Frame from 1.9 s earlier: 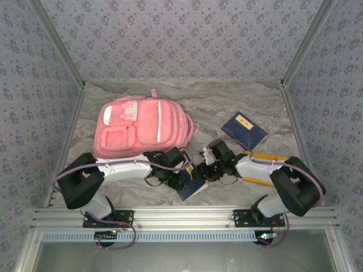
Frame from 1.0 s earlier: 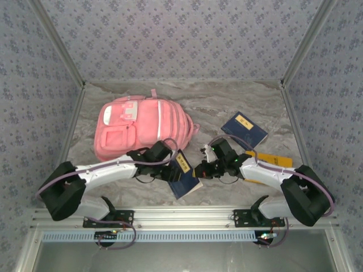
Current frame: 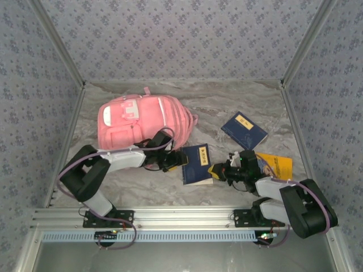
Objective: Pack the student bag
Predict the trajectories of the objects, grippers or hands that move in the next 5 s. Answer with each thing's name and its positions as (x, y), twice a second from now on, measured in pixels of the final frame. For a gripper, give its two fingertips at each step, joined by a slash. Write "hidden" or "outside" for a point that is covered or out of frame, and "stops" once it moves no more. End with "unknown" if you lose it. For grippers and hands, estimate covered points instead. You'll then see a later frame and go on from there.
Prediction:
navy book with yellow label: (197, 164) (202, 165) (201, 164) (204, 162) (197, 136) (191, 111) (188, 110) (186, 109) (191, 111) (214, 126) (226, 133)
robot's left gripper: (176, 167)/(186, 163) (182, 165)/(192, 162) (187, 164)/(196, 161) (201, 158)/(202, 157) (192, 124)/(193, 123) (186, 109)/(186, 108) (181, 104)/(182, 103) (181, 107)/(181, 106) (179, 108)/(180, 107) (155, 110)/(162, 105) (166, 114)/(172, 111)
robot's right gripper: (209, 170)/(209, 171) (215, 174)/(215, 174) (214, 175)/(214, 175) (215, 171)/(217, 173) (217, 147)/(225, 153) (200, 138)/(205, 139) (190, 130)/(197, 130) (195, 118)/(199, 120) (194, 114)/(195, 114) (225, 126)/(226, 127) (231, 137)/(233, 138)

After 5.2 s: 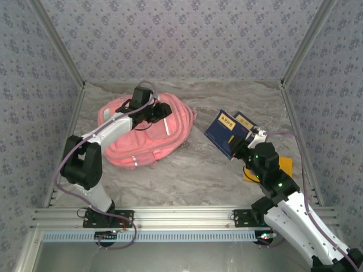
pink backpack: (144, 130) (144, 130) (147, 130) (161, 133) (178, 136) (179, 133) (180, 135) (178, 134) (167, 133) (156, 132) (147, 131)
navy book with yellow label: (227, 134) (223, 136) (221, 136) (231, 137) (235, 139) (220, 143) (208, 145) hidden hidden hidden hidden
navy book with yellow label: (244, 131) (244, 131) (244, 131) (247, 132) (253, 133) (256, 135) stops
robot's left gripper: (165, 115)/(170, 111) (163, 116)/(169, 113) (172, 115)/(172, 115) (187, 118)/(187, 118) (189, 120)/(189, 120) (184, 115)/(184, 115) (185, 115)/(185, 115) (181, 112)/(181, 112) (176, 108)/(176, 108) (155, 110)/(155, 110) (163, 124)/(170, 122)
robot's right gripper: (232, 137)/(233, 137) (228, 138)/(229, 138) (226, 138)/(227, 138) (239, 137)/(240, 138) (249, 138)/(251, 139) (225, 147)/(227, 147) (206, 143)/(207, 144) (177, 135)/(182, 136) (182, 130)/(196, 132) (212, 133)/(227, 136) (238, 136)/(253, 144)

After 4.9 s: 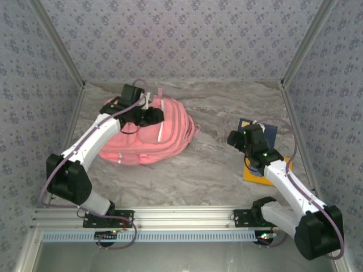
navy book with yellow label: (256, 135) (256, 135) (254, 136) (229, 147) (215, 155) (212, 160) (209, 170) (206, 181) (203, 190) (203, 190) (204, 186)
robot's left gripper: (157, 120)/(163, 118) (161, 119)/(169, 118) (164, 120)/(172, 119) (161, 118)/(168, 115) (161, 117)/(167, 114) (161, 118)/(168, 115) (165, 122)/(172, 119) (165, 134)/(173, 132) (164, 142)/(172, 142) (163, 141)/(171, 141) (159, 142)/(168, 142)
robot's right gripper: (233, 136)/(248, 143) (256, 117)/(270, 128) (265, 122)/(277, 133) (238, 125)/(250, 134) (225, 125)/(238, 133) (207, 135)/(221, 138) (208, 157)/(223, 160) (206, 167)/(223, 168) (196, 181)/(203, 177) (200, 204)/(209, 193) (201, 199)/(209, 188)

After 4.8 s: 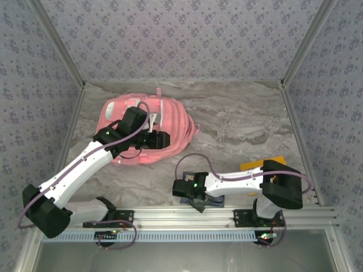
navy book with yellow label: (203, 190) (205, 180) (206, 179) (207, 179) (204, 182) (203, 182) (204, 177) (205, 167) (205, 161) stops
robot's left gripper: (161, 141)/(169, 141) (160, 144)/(169, 143) (176, 160)/(182, 161) (180, 188)/(181, 188) (180, 187)/(182, 187) (180, 185)/(182, 186) (179, 180)/(181, 181) (173, 159)/(181, 159) (179, 153)/(187, 149) (187, 155)/(193, 150) (193, 153)/(194, 152)
robot's right gripper: (201, 203)/(209, 191) (198, 186)/(209, 178) (205, 160)/(220, 160) (207, 170)/(221, 170) (209, 176)/(219, 178) (208, 178)/(213, 180) (210, 176)/(211, 176) (212, 164)/(212, 164) (210, 152)/(210, 152) stops

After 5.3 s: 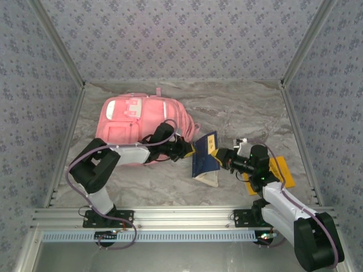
navy book with yellow label: (205, 159) (207, 161) (209, 163) (211, 163) (210, 158) (197, 116) (190, 105) (187, 103) (183, 101) (190, 106) (220, 122)
robot's left gripper: (194, 151)/(194, 151) (196, 149)/(196, 149) (199, 152)/(202, 150) (206, 154)/(210, 151) (204, 154)/(205, 154) (185, 106)/(185, 105) (173, 100)/(173, 100) (168, 98)/(169, 98) (167, 102)/(167, 101) (165, 107)/(168, 103) (156, 122)/(164, 120)
robot's right gripper: (211, 153)/(212, 155) (214, 159)/(220, 166) (216, 166)/(222, 171) (216, 167)/(221, 171) (215, 163)/(222, 167) (214, 124)/(224, 131) (194, 109)/(196, 117) (195, 110)/(195, 118) (197, 103)/(196, 106) (204, 108)/(204, 109) (230, 126)/(230, 127)

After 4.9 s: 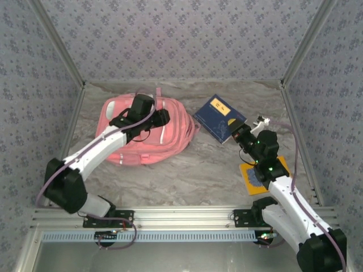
pink backpack: (145, 129) (145, 129) (145, 129) (145, 129) (145, 129) (146, 130) (161, 132) (172, 133) (168, 131) stops
navy book with yellow label: (220, 119) (223, 134) (223, 135) (223, 136) (221, 138) (221, 137) (228, 134) (216, 137) (192, 138) hidden hidden
robot's left gripper: (157, 118)/(166, 115) (164, 119)/(169, 118) (164, 122)/(169, 121) (161, 121)/(166, 120) (167, 123)/(170, 123) (167, 123)/(167, 123) (178, 114)/(178, 114) (168, 110)/(168, 110) (167, 107)/(167, 107) (169, 105)/(169, 105) (165, 101)/(165, 101)
robot's right gripper: (229, 121)/(230, 122) (233, 134)/(234, 135) (233, 135)/(233, 136) (232, 135)/(233, 136) (231, 136)/(231, 137) (230, 136)/(231, 137) (237, 133)/(238, 134) (226, 136)/(227, 136) (198, 134)/(199, 134) (170, 124)/(172, 125) (163, 118)/(176, 123)

